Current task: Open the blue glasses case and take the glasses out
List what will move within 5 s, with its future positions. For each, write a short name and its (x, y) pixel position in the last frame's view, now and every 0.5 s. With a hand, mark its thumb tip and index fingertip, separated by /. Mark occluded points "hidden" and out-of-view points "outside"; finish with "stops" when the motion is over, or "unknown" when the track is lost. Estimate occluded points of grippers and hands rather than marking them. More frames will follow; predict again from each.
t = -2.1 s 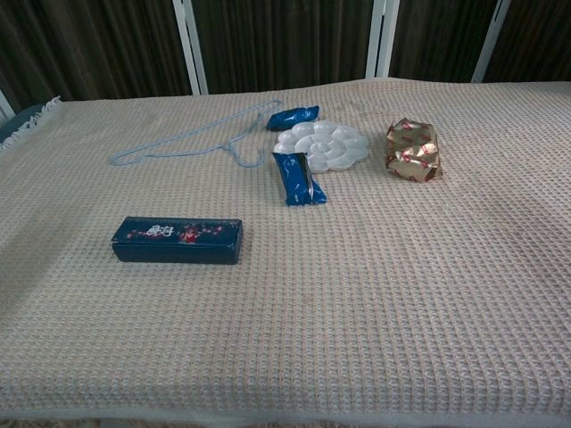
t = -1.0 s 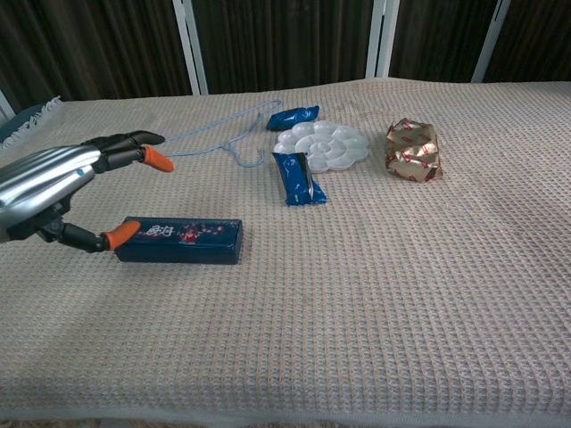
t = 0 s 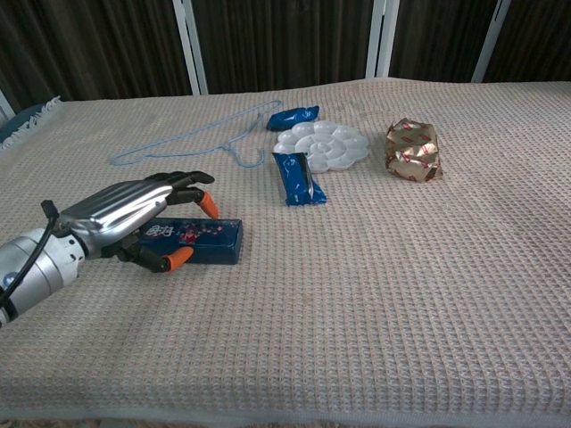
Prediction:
blue glasses case: (178, 240) (179, 241) (181, 241) (185, 238) (191, 233) (191, 233) (184, 233) (151, 233) (135, 258) (130, 284) (147, 304)
wire-frame glasses: hidden hidden hidden hidden (180, 244) (180, 244) (180, 244) hidden hidden (161, 285) (181, 284)
robot hand with orange fingertips: (193, 250)/(217, 218) (195, 250)/(216, 226) (197, 243)/(215, 227) (201, 216)/(216, 204) (209, 189)/(229, 141) (155, 199)/(183, 199) (114, 221)/(141, 223) (70, 241)/(95, 242) (51, 279)/(80, 285) (85, 319)/(136, 312) (142, 311)/(195, 301)

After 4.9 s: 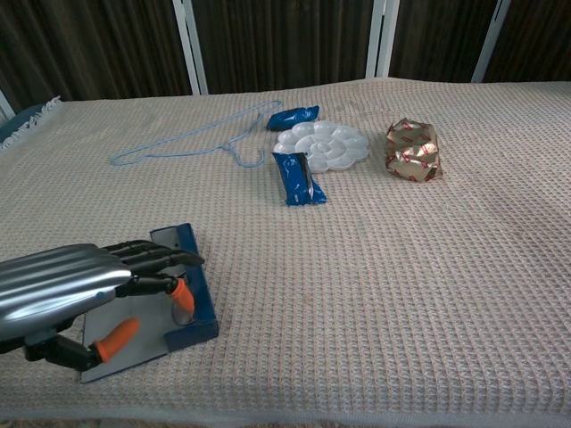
blue glasses case: (145, 303) (153, 307) (153, 307) (149, 308) (141, 310) (131, 315) (123, 323) stops
wire-frame glasses: (180, 284) (186, 284) (186, 284) (180, 283) (168, 280) (152, 282) (139, 290) stops
robot hand with orange fingertips: (138, 320)/(192, 312) (166, 240)/(216, 233) (196, 190)/(229, 204) (190, 206)/(212, 223) (149, 213)/(165, 234) (107, 224)/(121, 246) (79, 237)/(95, 260) (86, 241)/(110, 246) (124, 249)/(153, 229) (131, 270)/(157, 249) (136, 275)/(159, 258)

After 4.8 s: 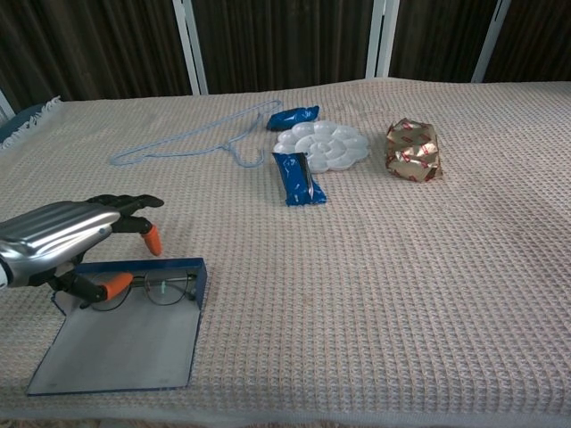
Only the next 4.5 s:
blue glasses case: (123, 325) (123, 325) (121, 327) (118, 323) (124, 299) (136, 251) (134, 224) (131, 212) (137, 207) (142, 203)
wire-frame glasses: (138, 291) (138, 291) (136, 291) (134, 288) (137, 265) (141, 223) (130, 228) (128, 277) stops
robot hand with orange fingertips: (132, 276)/(158, 255) (140, 275)/(160, 261) (141, 273)/(158, 263) (140, 270)/(156, 260) (142, 247)/(157, 237) (145, 203)/(158, 193) (140, 180)/(150, 169) (137, 169)/(146, 159) (130, 174)/(144, 138) (124, 178)/(142, 122)

